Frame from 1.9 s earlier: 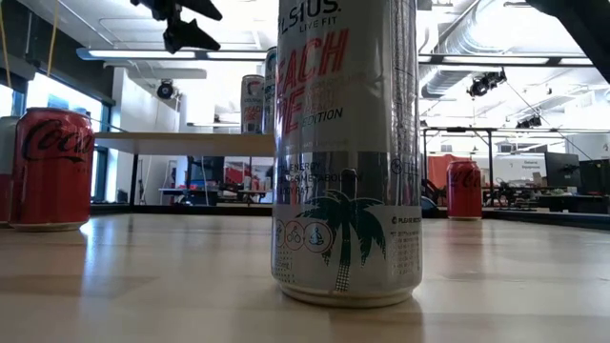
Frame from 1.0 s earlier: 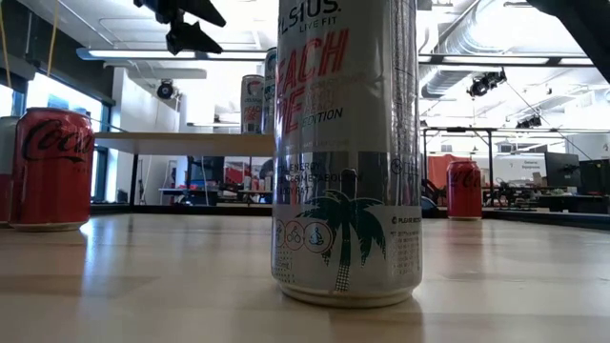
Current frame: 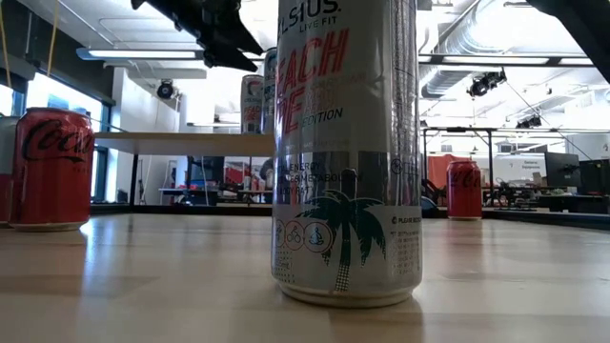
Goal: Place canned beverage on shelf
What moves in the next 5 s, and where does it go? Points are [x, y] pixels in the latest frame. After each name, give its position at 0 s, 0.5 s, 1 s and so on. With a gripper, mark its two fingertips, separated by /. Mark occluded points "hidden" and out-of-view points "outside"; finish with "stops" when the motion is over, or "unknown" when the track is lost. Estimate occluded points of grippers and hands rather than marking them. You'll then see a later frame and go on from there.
left gripper: [257, 70]/[263, 52] [260, 65]/[266, 50] [262, 63]/[269, 47] [262, 65]/[269, 49] [261, 69]/[268, 54] [259, 73]/[267, 59] [259, 73]/[267, 59] [260, 73]/[268, 58] [252, 66]/[259, 50] [231, 37]/[234, 16] [90, 42]/[101, 25]

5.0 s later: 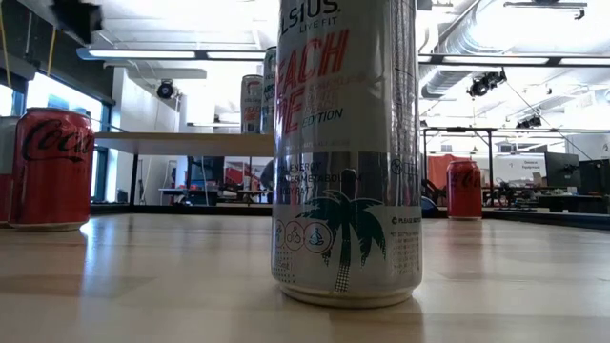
left gripper: [90, 42]/[101, 25] [46, 34]/[51, 23] outside outside outside outside outside outside outside outside outside

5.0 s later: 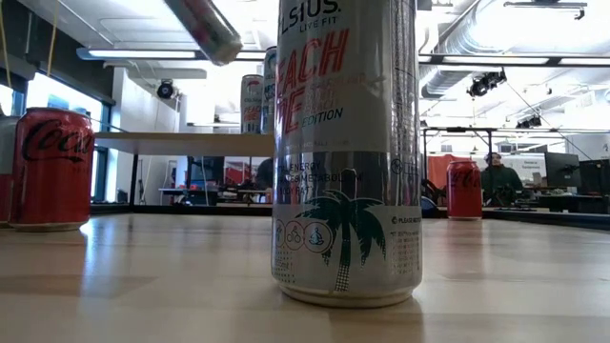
white Celsius Peach Vibe can: [195, 12] [196, 27] [197, 41] [195, 49] [167, 36] [161, 33] [163, 31] [173, 14] [184, 0] [186, 0] hidden
left gripper: outside outside outside [187, 28]/[191, 19] [159, 16]/[164, 9] [149, 12]/[156, 6] [151, 10]/[158, 3] outside outside outside outside

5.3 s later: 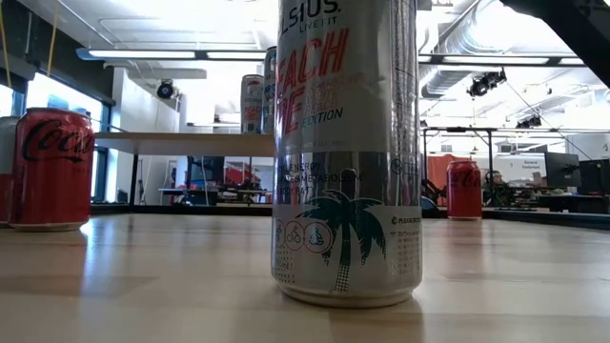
white Celsius Peach Vibe can: hidden hidden hidden hidden hidden [212, 3] [219, 23] [230, 65] [235, 75] [241, 85] [244, 92]
left gripper: outside outside outside outside outside outside outside [237, 22]/[235, 36] [242, 34]/[240, 47] [248, 47]/[244, 58] [252, 55]/[247, 66]

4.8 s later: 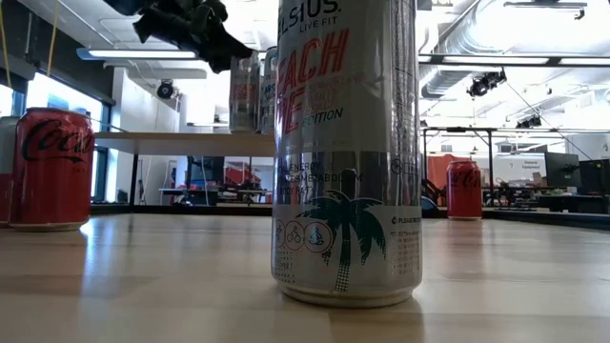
left gripper: [252, 54]/[247, 65] [252, 57]/[247, 68] [252, 58]/[247, 70] [253, 57]/[247, 70] [253, 55]/[246, 72] [249, 43]/[245, 59] [232, 33]/[232, 51] [227, 49]/[228, 71] [247, 67]/[242, 82] [244, 73]/[237, 86] [226, 74]/[220, 86]

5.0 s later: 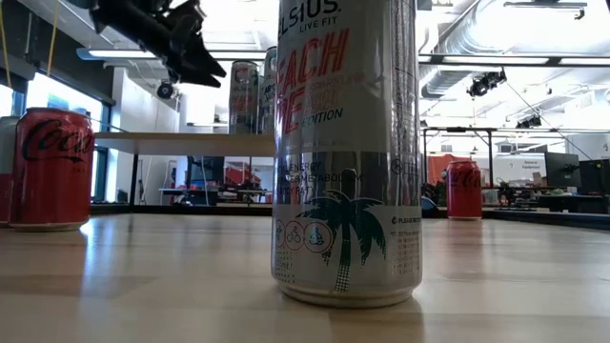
left gripper: [226, 74]/[220, 86] [233, 87]/[230, 99] [237, 85]/[234, 96] [233, 47]/[230, 62] [236, 36]/[232, 50] [243, 42]/[240, 55] [250, 48]/[248, 59] [240, 40]/[237, 49] [218, 24]/[214, 29] [196, 7]/[190, 9] outside

